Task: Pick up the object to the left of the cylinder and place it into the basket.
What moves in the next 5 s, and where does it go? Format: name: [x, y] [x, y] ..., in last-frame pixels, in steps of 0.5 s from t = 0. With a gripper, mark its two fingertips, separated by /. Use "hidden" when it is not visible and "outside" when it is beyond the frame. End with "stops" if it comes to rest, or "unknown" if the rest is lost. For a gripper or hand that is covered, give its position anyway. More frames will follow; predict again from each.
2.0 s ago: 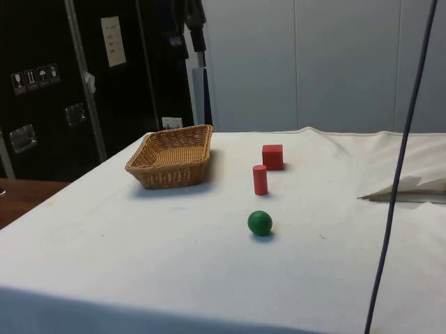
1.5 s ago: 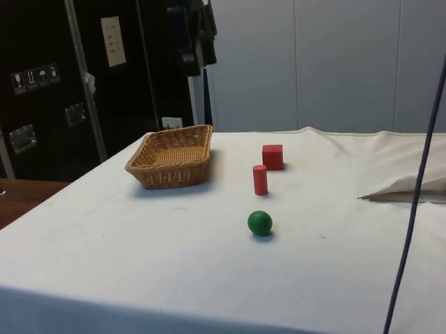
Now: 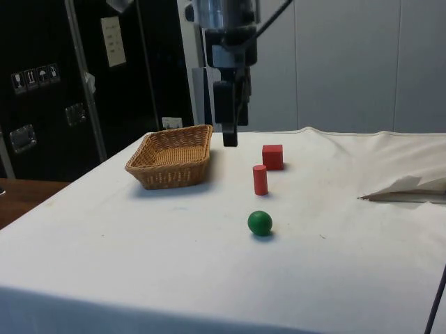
green ball: [260, 223] [260, 223] [260, 223] [260, 223] [260, 223] [260, 223] [260, 223] [260, 223] [249, 210] [234, 194] [212, 178]
black robot gripper: [231, 144]/[242, 123] [236, 170]/[246, 148] [243, 196]/[252, 172] [252, 214]/[260, 188] [257, 226]/[264, 199] [259, 231]/[265, 204] [257, 238]/[264, 210] [257, 237]/[262, 221] [245, 224]/[250, 211] [230, 209]/[236, 196] [208, 192]/[214, 180]

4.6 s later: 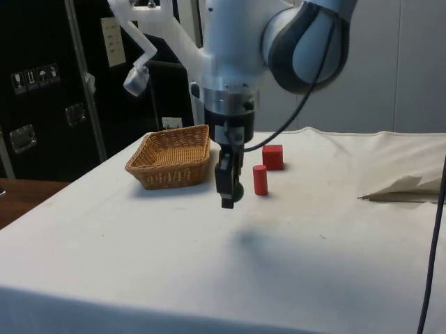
green ball: [231, 191] [207, 175] [188, 157] [175, 140] [169, 132] [166, 128] [167, 132] [168, 136] [170, 146] [167, 154] [159, 159]
black robot gripper: [227, 206]/[233, 193] [203, 189]/[210, 176] [183, 170]/[190, 158] [170, 152]/[177, 140] [164, 143]/[171, 133] [161, 139]/[168, 130] [162, 142]/[170, 134] [163, 145]/[171, 137] [165, 154]/[172, 146] [162, 160]/[174, 146] [157, 151]/[172, 134]

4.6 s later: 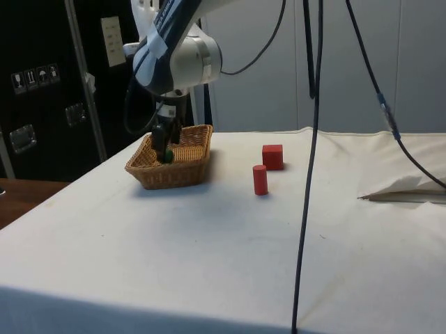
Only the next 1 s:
green ball: [165, 156] [157, 159] [154, 161]
black robot gripper: [160, 161]/[175, 143] [156, 148]/[171, 132] [151, 130]/[166, 115]

